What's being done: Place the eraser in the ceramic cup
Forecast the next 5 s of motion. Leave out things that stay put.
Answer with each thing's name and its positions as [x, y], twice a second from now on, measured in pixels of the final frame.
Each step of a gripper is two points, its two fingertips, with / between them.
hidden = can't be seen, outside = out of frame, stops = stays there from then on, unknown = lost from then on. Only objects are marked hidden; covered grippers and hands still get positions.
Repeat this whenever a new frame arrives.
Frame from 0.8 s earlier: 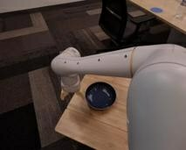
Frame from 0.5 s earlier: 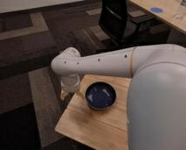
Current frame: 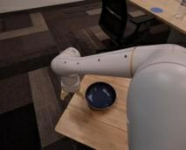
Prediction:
robot's right gripper: [65, 98]/[83, 96] [65, 98]/[83, 96] [65, 98]/[83, 96] [65, 98]/[83, 96] [65, 98]/[83, 96] [65, 98]/[83, 96] [69, 97]/[87, 95] [85, 93]/[103, 90] [107, 96]/[122, 86] [110, 97]/[124, 85] [121, 98]/[132, 86]

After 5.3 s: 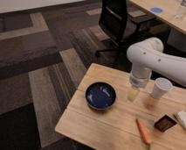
dark brown eraser: [165, 123] [165, 123] [165, 123] [165, 123] [165, 123] [167, 118] [171, 104] [174, 89] [173, 81] [168, 82] [167, 83]
robot's right gripper: [133, 100]/[143, 86] [137, 101]/[147, 88] [142, 105]/[153, 94] [157, 116]/[170, 104] [159, 125]/[170, 113] [165, 115]/[166, 114] [173, 85]/[174, 84] [177, 78]/[178, 77] [170, 74]/[171, 73] [167, 77]/[168, 76] [164, 82]/[171, 71]

